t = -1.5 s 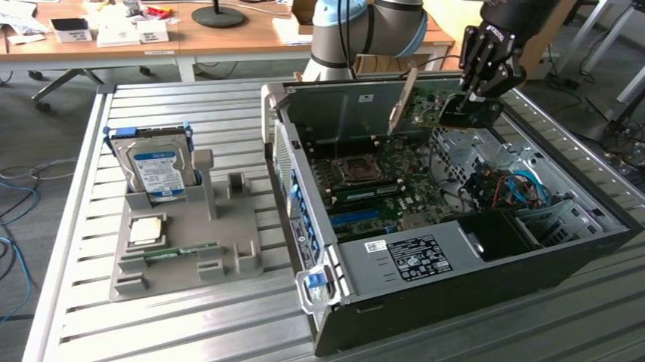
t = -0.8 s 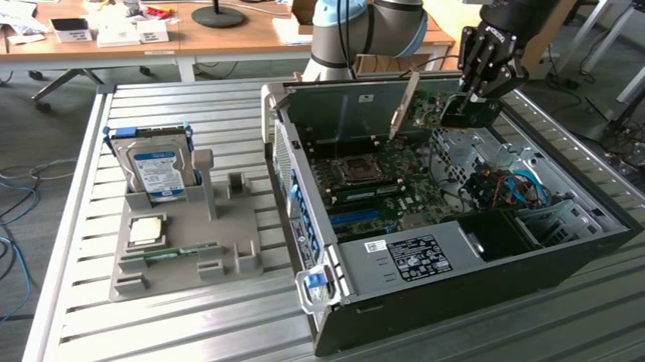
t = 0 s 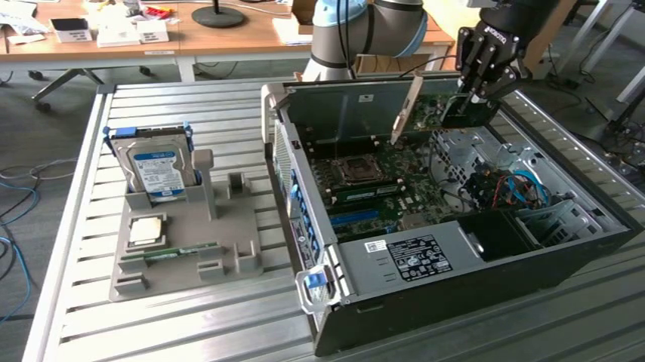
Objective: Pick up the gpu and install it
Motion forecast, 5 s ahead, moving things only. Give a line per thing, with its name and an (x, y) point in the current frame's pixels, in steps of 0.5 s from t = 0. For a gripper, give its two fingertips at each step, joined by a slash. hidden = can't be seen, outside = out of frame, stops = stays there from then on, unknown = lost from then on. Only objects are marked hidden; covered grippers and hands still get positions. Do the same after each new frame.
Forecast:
green graphics card with black cooler: (446, 111) (446, 110) (446, 110) (446, 110) (446, 110) (443, 110) (438, 111) (431, 111) (425, 112) (420, 113) (419, 115)
gripper: (460, 104)/(466, 111) (460, 104)/(466, 111) (460, 103)/(465, 110) (460, 103)/(465, 110) (460, 103)/(465, 110) (457, 103)/(462, 110) (451, 104)/(457, 111) (444, 105)/(450, 112) (436, 105)/(442, 113) stops

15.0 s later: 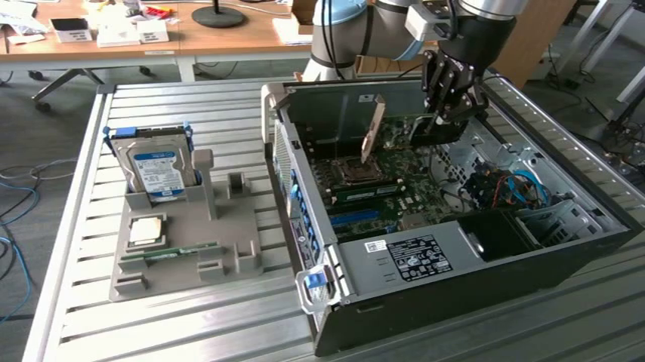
green graphics card with black cooler: (412, 131) (411, 133) (410, 134) (410, 136) (409, 138) (408, 141) (407, 143) (407, 144) stops
gripper: (427, 124)/(432, 131) (426, 126)/(431, 134) (426, 127)/(430, 134) (425, 128)/(430, 135) (424, 131)/(429, 139) (423, 133)/(428, 141) (422, 136)/(427, 143) (421, 138)/(425, 145) stops

